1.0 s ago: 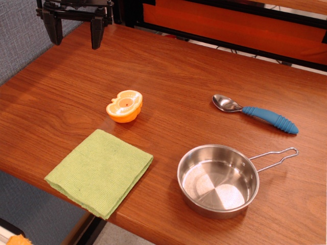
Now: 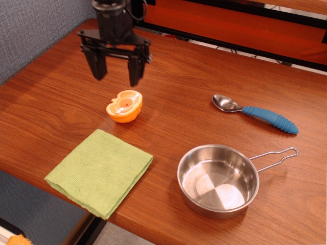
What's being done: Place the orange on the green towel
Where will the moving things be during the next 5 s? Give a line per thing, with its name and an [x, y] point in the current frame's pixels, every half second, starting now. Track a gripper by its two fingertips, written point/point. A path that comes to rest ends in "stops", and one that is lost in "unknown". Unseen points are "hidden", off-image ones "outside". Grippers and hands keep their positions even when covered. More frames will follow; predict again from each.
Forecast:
orange toy fruit half: [125, 106] [125, 106] [125, 106] [124, 103] [122, 97] [120, 91] [110, 85] [106, 120] [102, 156] [104, 158] [104, 158]
black robot gripper: [100, 79]/[133, 85] [114, 86]/[144, 96] [112, 92]/[142, 104] [115, 96]/[142, 107] [114, 94]/[140, 104] [113, 92]/[138, 102] [104, 89]/[129, 97] [99, 123]/[125, 131] [94, 157]/[122, 165] [94, 150]/[128, 157] [92, 135]/[133, 141]

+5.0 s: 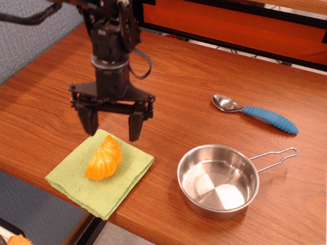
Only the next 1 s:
black robot gripper: [92, 135]/[133, 141] [110, 100]/[150, 107] [167, 82]/[204, 90]

